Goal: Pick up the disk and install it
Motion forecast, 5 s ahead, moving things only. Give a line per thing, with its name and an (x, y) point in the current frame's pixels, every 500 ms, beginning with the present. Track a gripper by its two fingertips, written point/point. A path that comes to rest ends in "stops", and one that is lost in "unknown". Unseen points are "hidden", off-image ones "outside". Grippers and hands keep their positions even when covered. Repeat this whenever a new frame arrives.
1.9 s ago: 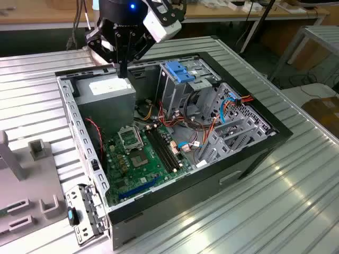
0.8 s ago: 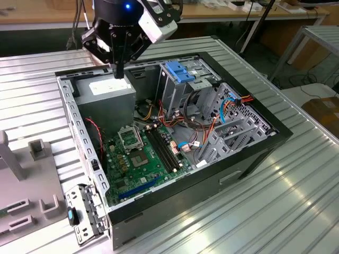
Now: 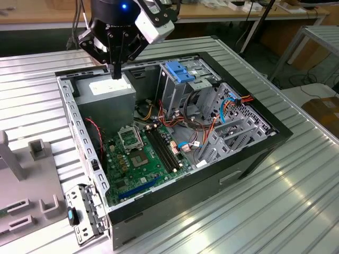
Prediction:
gripper: (119, 78)/(118, 78) (118, 78)/(117, 78) (117, 78)/(116, 78) (116, 78)/(115, 78) (114, 78)/(114, 78) (114, 79)/(113, 79) (113, 79)/(112, 79) (111, 79)/(111, 79) (110, 79)/(110, 79) stops

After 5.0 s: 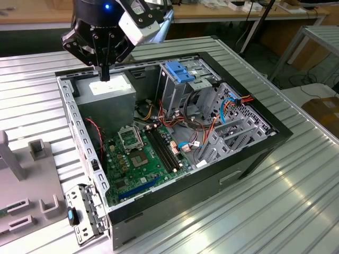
gripper: (107, 80)/(107, 80) (106, 80)/(106, 80) (105, 80)/(105, 80) (104, 80)/(104, 80) (103, 80)/(103, 81) (102, 81)/(102, 81) (101, 81)/(101, 81) (100, 81)/(100, 81) (99, 81)/(98, 81) (97, 82)/(97, 82) (95, 82)/(94, 82)

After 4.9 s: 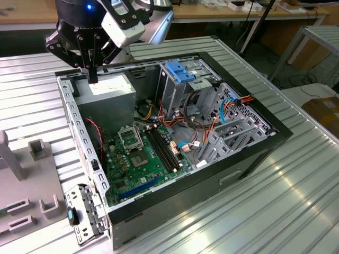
gripper: (95, 82)/(95, 82) (93, 82)/(93, 82) (90, 83)/(90, 83) (88, 83)/(87, 83) (85, 84)/(85, 84) (83, 84)/(83, 84) (82, 85)/(82, 85) (80, 85)/(80, 85) (78, 85)/(78, 85) (76, 86)/(76, 86) (74, 86)/(74, 86)

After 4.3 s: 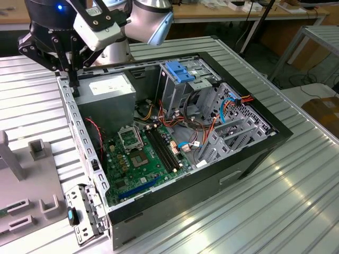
gripper: (77, 86)/(76, 86) (75, 86)/(75, 86) (73, 86)/(72, 86) (71, 87)/(70, 87) (68, 87)/(68, 87) (67, 87)/(67, 87) (65, 88)/(65, 88) (62, 88)/(62, 88) (61, 89)/(60, 89) (58, 89)/(57, 89) (54, 90)/(54, 90)

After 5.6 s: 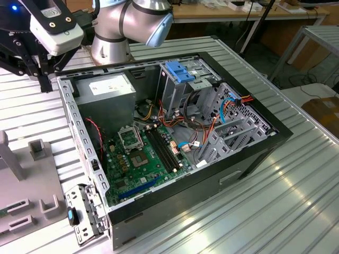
gripper: (50, 91)/(50, 91) (47, 91)/(47, 91) (45, 92)/(44, 92) (41, 92)/(41, 92) (36, 93)/(35, 93) (31, 94)/(31, 94) (26, 95)/(26, 95) (23, 96)/(22, 96) (19, 96)/(19, 97) (16, 97)/(16, 97) (11, 98)/(11, 98)

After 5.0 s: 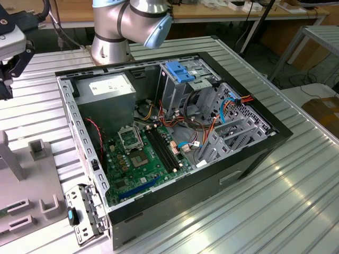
gripper: (11, 98)/(11, 98) (6, 98)/(5, 98) (1, 97)/(0, 97) outside outside outside outside outside outside outside outside

